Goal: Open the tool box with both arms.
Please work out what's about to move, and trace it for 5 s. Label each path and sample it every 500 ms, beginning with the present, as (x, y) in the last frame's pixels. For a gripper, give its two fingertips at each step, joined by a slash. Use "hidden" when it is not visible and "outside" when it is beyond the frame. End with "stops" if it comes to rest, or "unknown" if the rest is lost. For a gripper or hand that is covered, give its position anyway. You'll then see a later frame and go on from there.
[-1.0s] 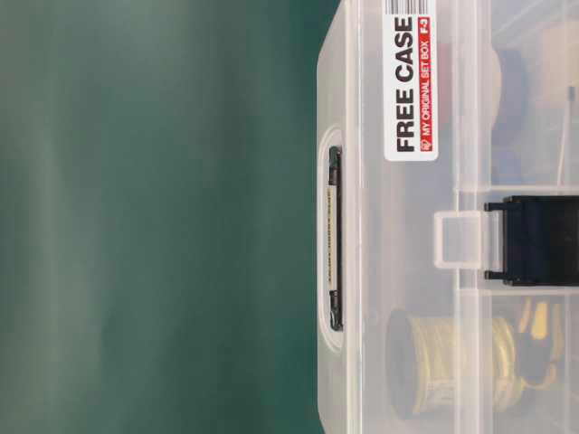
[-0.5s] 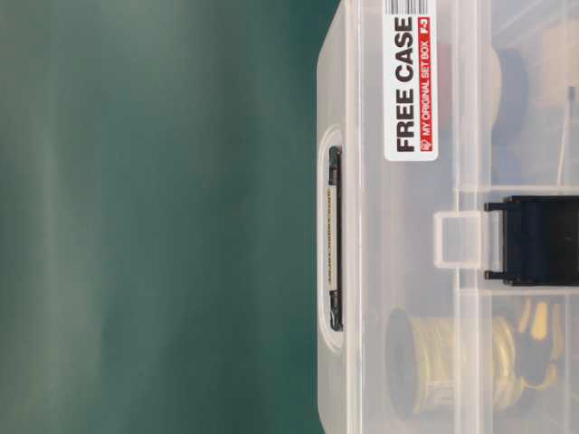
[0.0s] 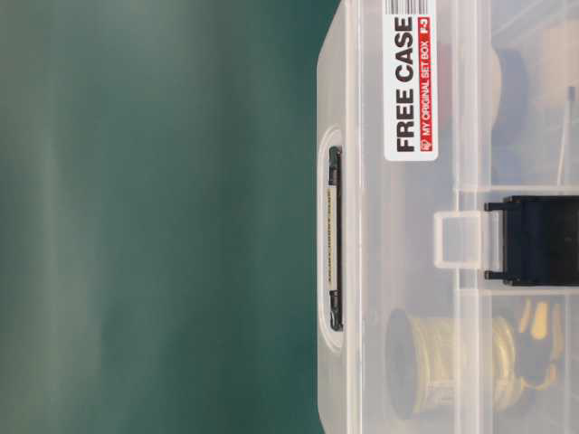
translucent plastic toolbox lid: (396, 226) (396, 226) (396, 226) (377, 226) (329, 226) (315, 228) (293, 230) (280, 232) (281, 233) (286, 234) (296, 234)
right gripper: outside outside outside outside outside outside outside (248, 18)/(238, 22) (245, 38)/(236, 42) (254, 47)/(246, 50) (261, 42)/(252, 46)

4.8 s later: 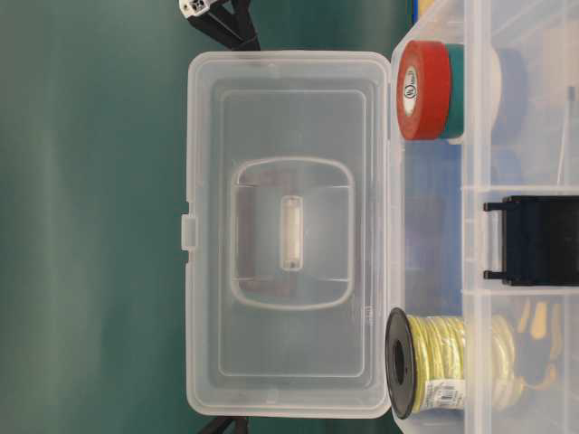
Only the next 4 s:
translucent plastic toolbox lid: (289, 234) (308, 235) (316, 235) stops
right gripper: (260, 52)/(252, 56) (262, 24)/(254, 29) (260, 6)/(251, 11) (266, 1)/(258, 5) outside outside outside outside outside

